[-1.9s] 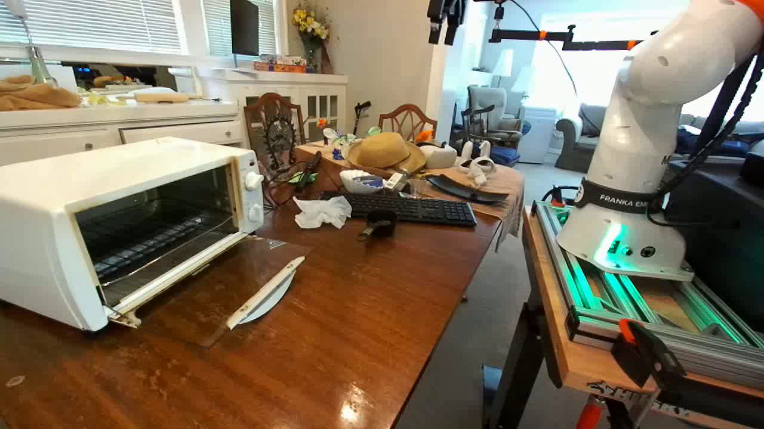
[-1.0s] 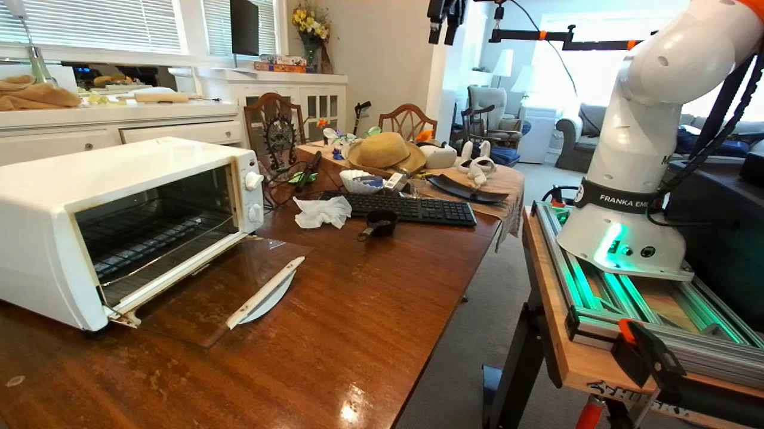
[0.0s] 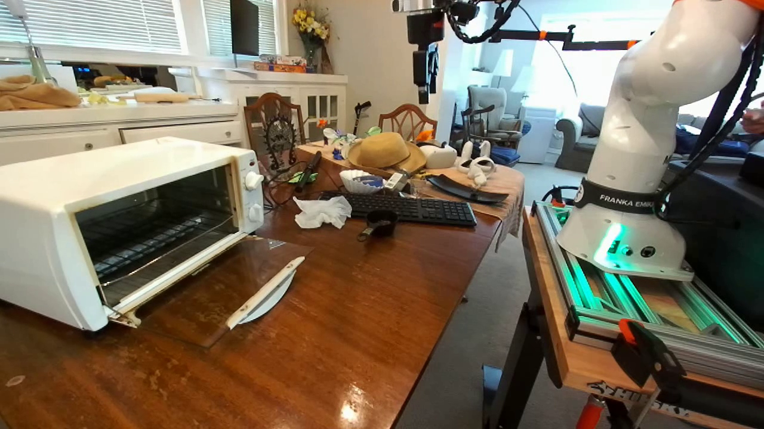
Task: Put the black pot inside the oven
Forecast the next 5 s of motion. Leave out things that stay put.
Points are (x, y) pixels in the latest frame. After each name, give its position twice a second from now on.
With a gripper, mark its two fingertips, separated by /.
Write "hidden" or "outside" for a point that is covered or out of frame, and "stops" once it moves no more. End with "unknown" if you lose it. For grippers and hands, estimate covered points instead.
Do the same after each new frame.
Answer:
gripper: (431, 93)/(425, 103) (430, 93)/(422, 102) (403, 121)/(387, 128) (381, 162)/(367, 179) (375, 179)/(364, 204) (375, 182)/(365, 207) (370, 205)/(364, 235) (363, 215)/(358, 249) stops

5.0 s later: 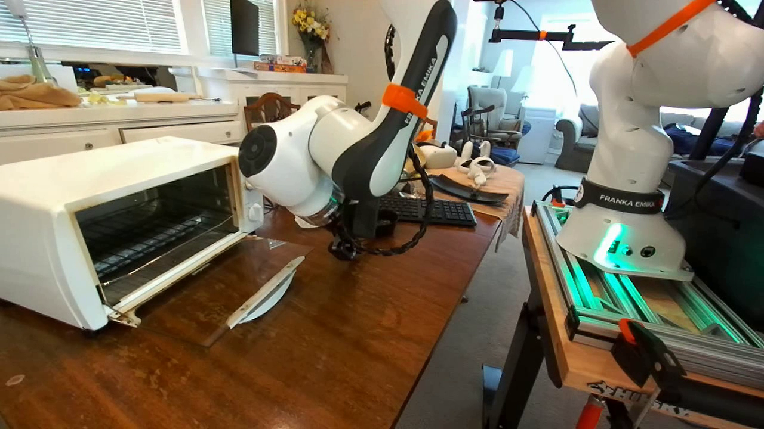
gripper: (362, 213)/(357, 250) (369, 208)/(362, 244) (373, 203)/(366, 239) (377, 201)/(370, 236) (379, 207)/(375, 226) (378, 209)/(377, 213) (379, 209)/(378, 214) (375, 203)/(374, 207) (367, 183)/(367, 188) (365, 196)/(364, 201) (356, 210)/(358, 226)

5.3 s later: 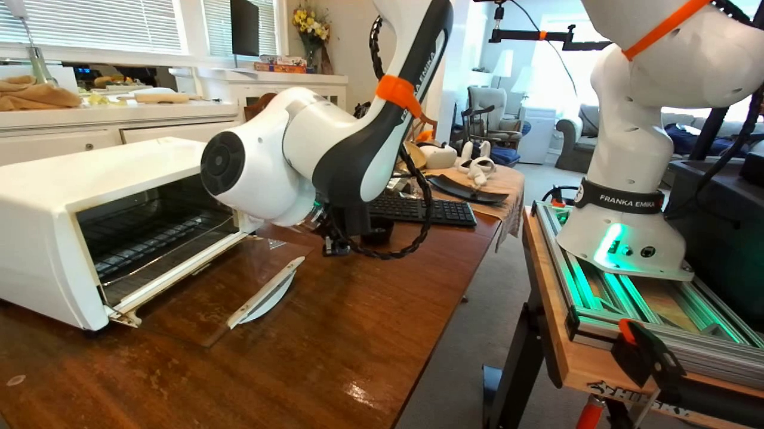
gripper: (347, 213)/(349, 241) (343, 198)/(340, 235) (344, 198)/(342, 235) (352, 200)/(350, 239) (342, 207)/(344, 247) (332, 204)/(338, 244) (329, 211)/(337, 250) (331, 211)/(336, 250) (334, 209)/(336, 248) (337, 205)/(337, 243) (340, 211)/(340, 236)

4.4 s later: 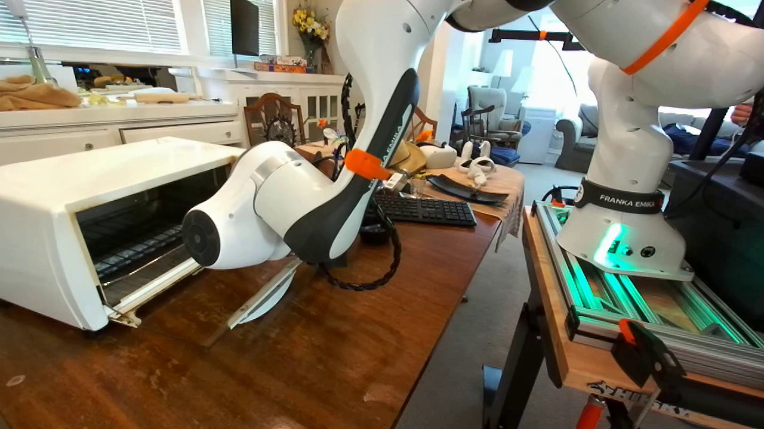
small black pot: (374, 231) (374, 231) (373, 229) (371, 221) (369, 213) (367, 204) (346, 188) (330, 179) (326, 180) (306, 175) (250, 178)
gripper: (336, 205)/(336, 244) (339, 209)/(339, 238) (342, 220)/(342, 228) (344, 220)/(344, 222) (354, 209)/(355, 211) (353, 202)/(354, 205) (314, 195)/(315, 197) (285, 196)/(286, 199) (285, 196)/(287, 199) (275, 193)/(277, 195) (198, 183)/(201, 186)

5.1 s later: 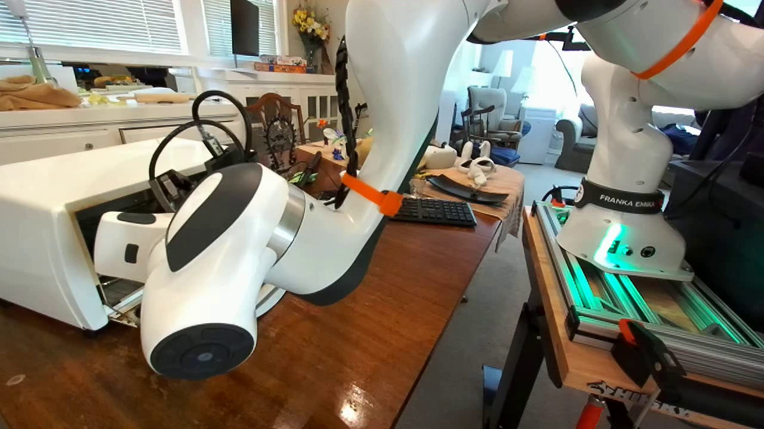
small black pot: (233, 179) (214, 194) (206, 207) (210, 217) (193, 225) (167, 223) (157, 218) (150, 218) (141, 220) (136, 221) (130, 221)
gripper: (188, 185)/(191, 188) (173, 198)/(176, 201) (163, 212)/(165, 215) (169, 228)/(171, 231) (150, 235)/(152, 238) (148, 220)/(149, 224) (153, 220)/(154, 224) (149, 220)/(150, 224) (127, 227)/(129, 231) (119, 227)/(121, 231) (124, 222)/(127, 226)

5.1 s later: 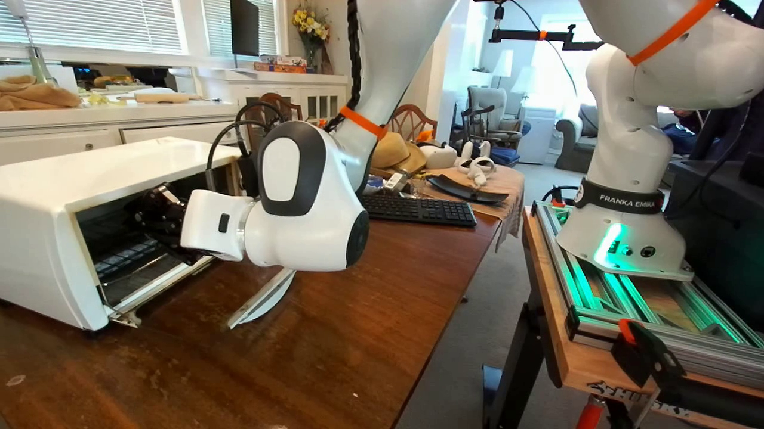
small black pot: (129, 222) (124, 225) (123, 228) (126, 229) (132, 229) (135, 230) (137, 232) (135, 236) (134, 240) stops
gripper: (126, 221)/(129, 224) (123, 236)/(125, 239) (99, 237)/(102, 241) (113, 236)/(115, 239) (126, 233)/(127, 236) (129, 235)/(130, 238) (136, 234)/(138, 237) (132, 237)/(134, 241) (127, 233)/(140, 265) (148, 220)/(170, 266) (156, 222)/(183, 269)

